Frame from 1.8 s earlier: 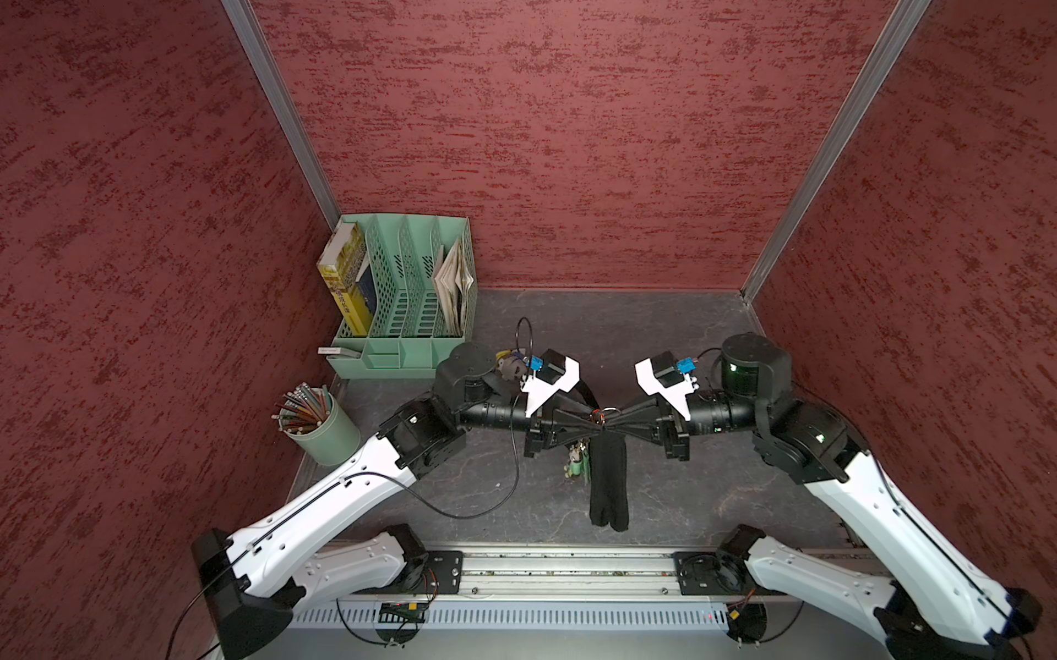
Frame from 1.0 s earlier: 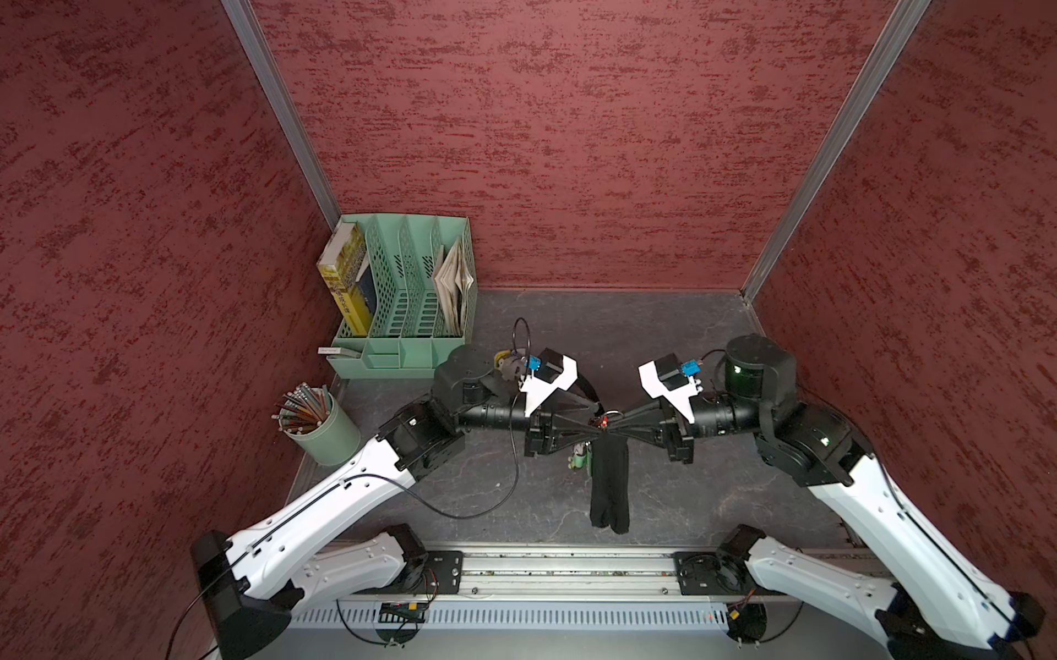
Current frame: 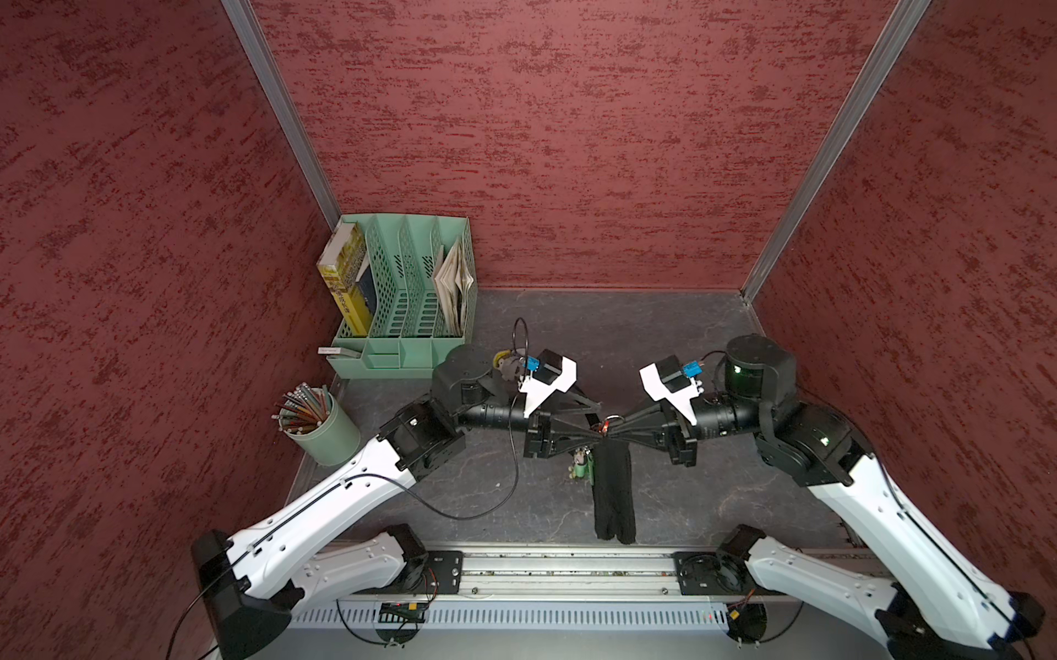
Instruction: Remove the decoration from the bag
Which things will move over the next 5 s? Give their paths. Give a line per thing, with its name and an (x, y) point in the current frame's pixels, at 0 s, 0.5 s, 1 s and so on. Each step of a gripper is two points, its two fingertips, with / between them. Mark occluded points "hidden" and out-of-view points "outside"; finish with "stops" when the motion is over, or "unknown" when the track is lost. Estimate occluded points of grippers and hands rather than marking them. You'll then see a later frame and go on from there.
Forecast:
black shoulder bag: (613, 482) (611, 477) (609, 473) (607, 466) (606, 455) (606, 462) (603, 459) (603, 455) (611, 445) (619, 441) (619, 432)
green keychain charm with red clip: (581, 460) (581, 455) (581, 449) (582, 441) (583, 431) (583, 432) (558, 403) (536, 392) (528, 444) (533, 441) (533, 426)
robot's left gripper: (600, 408)/(601, 437) (601, 421)/(601, 434) (600, 425)/(600, 428) (596, 406)/(598, 409) (596, 398)/(599, 400) (601, 386)/(603, 387) (589, 361)/(591, 362) (541, 380)/(543, 380) (522, 402)/(538, 403) stops
robot's right gripper: (607, 435)/(607, 431) (605, 434)/(605, 431) (606, 435)/(605, 432) (606, 422)/(606, 419) (605, 413)/(605, 411) (602, 423)/(602, 420) (599, 428)/(599, 425) (602, 421)/(602, 418) (607, 413)/(608, 410) (618, 393)/(620, 392) (611, 361)/(613, 360)

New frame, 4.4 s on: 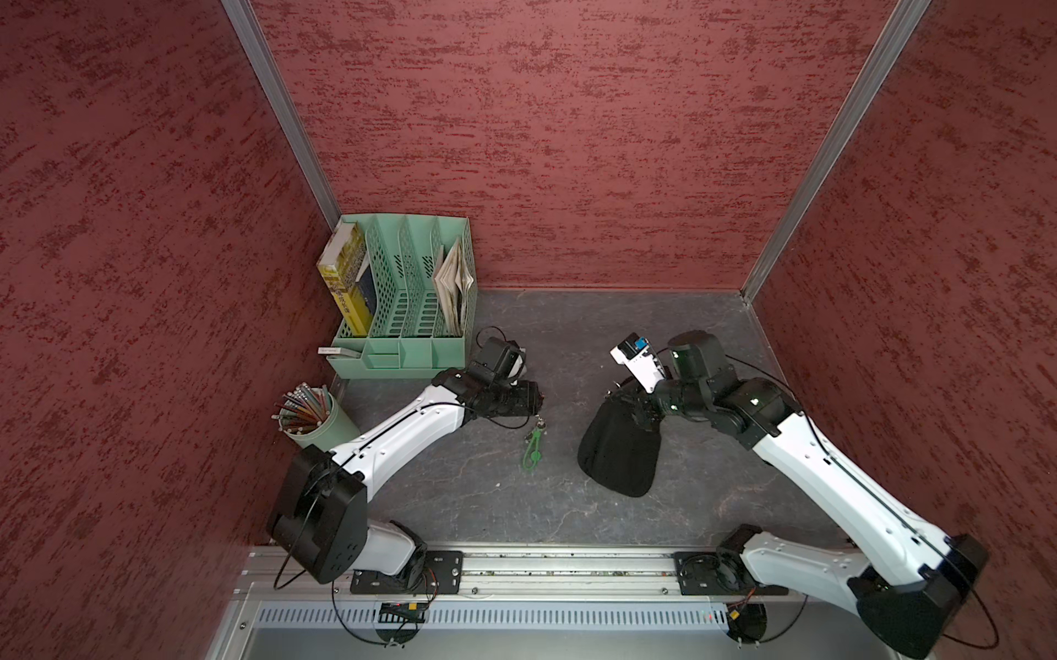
black shoulder bag: (619, 442) (619, 434) (618, 426) stops
green keychain charm with red clip: (533, 444) (533, 429) (532, 414) (531, 402) (526, 399) (521, 396) (518, 395) (517, 396) (535, 403) stops
robot's left gripper: (516, 403)/(541, 402) (514, 400)/(538, 399) (513, 400)/(539, 396) (501, 388)/(528, 376) (501, 389)/(526, 376) (501, 390)/(526, 376) (503, 388)/(528, 373) (497, 384)/(522, 370) (490, 386)/(516, 372) (438, 362)/(474, 349) (387, 389)/(426, 374)
robot's right gripper: (612, 398)/(614, 396) (616, 368)/(618, 367) (580, 355)/(603, 350) (537, 383)/(548, 375) (518, 403)/(527, 386) (516, 390)/(517, 389) (522, 388)/(523, 387) (521, 384)/(522, 384) (539, 377)/(553, 378) (590, 328)/(619, 325) (658, 370)/(697, 368)

